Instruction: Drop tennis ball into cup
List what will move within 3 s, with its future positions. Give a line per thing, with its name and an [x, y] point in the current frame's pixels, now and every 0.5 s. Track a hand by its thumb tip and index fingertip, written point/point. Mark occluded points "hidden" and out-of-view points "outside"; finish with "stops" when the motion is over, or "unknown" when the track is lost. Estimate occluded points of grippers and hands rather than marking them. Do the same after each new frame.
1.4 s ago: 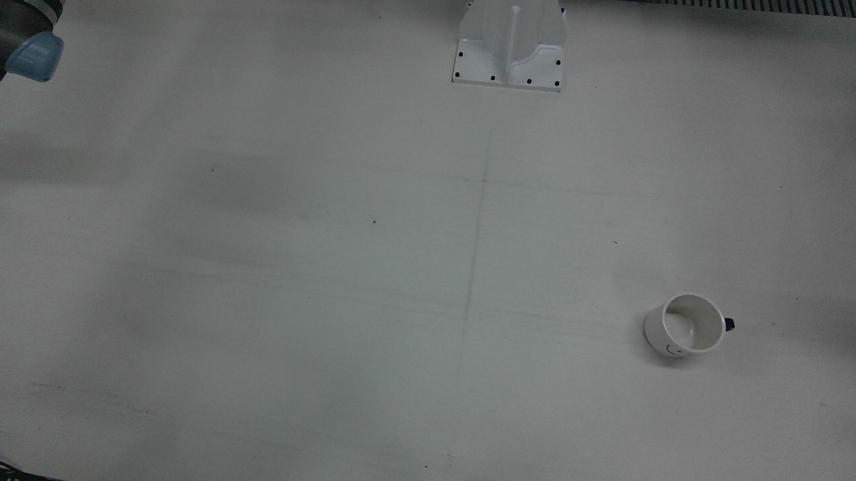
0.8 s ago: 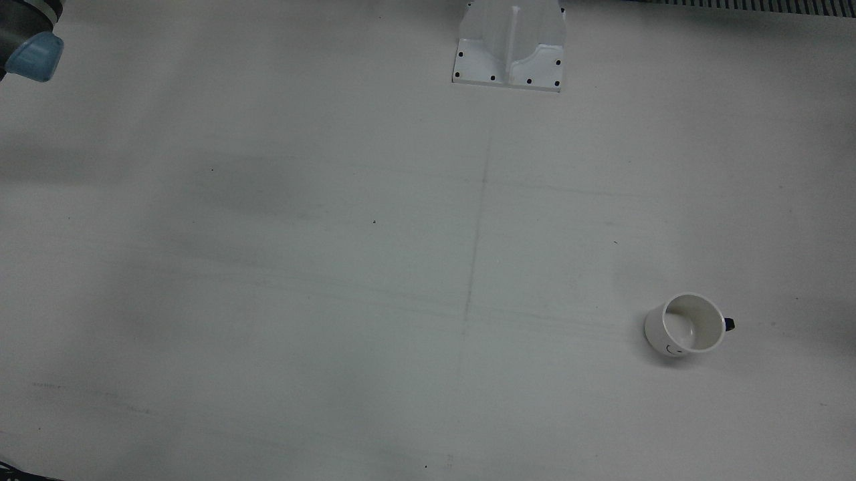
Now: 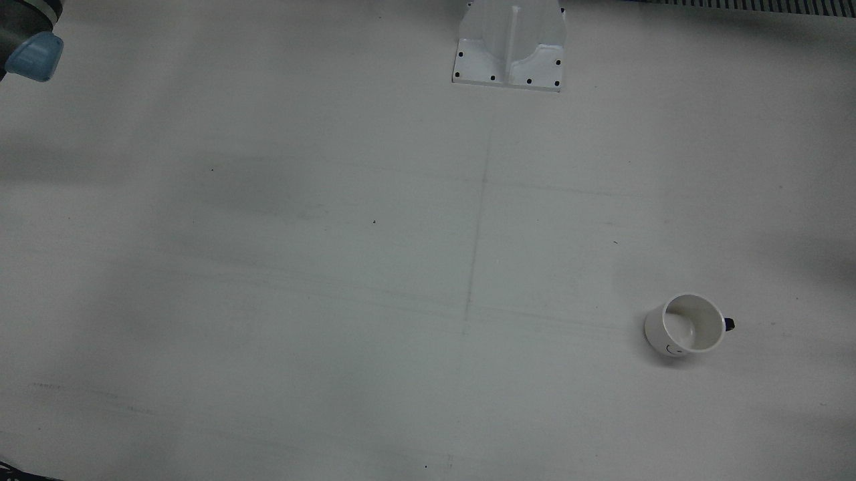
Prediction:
yellow-green tennis ball: hidden hidden [741, 325] [727, 321] [709, 317] [699, 323] [689, 328]
five-fingered robot hand: outside outside [729, 297]/[706, 322] [716, 295]/[700, 353] [700, 293]/[691, 391] outside outside

